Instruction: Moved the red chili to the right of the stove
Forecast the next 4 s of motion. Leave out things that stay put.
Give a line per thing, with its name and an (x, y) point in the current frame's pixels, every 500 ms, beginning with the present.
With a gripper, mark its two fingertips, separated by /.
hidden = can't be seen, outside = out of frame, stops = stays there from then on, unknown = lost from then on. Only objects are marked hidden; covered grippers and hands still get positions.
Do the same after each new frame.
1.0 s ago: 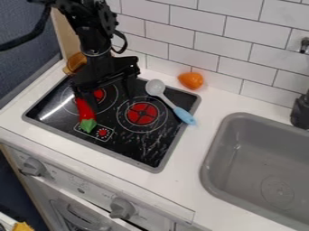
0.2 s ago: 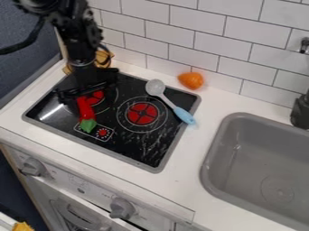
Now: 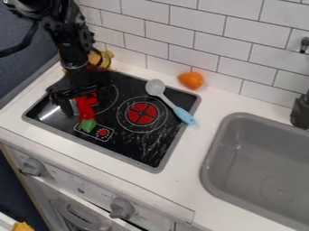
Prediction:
red toy chili pepper: (86, 114) (86, 114) (88, 113) (88, 107) (102, 106) (128, 125) (140, 145) (142, 151) (143, 151)
black robot gripper: (70, 116)/(105, 107) (73, 123)/(105, 116) (79, 122)/(99, 116) (77, 115)/(99, 108) (92, 112)/(114, 106) (116, 130)/(141, 126) (127, 149)/(153, 148) (128, 153)/(156, 152) (124, 151)/(161, 152)

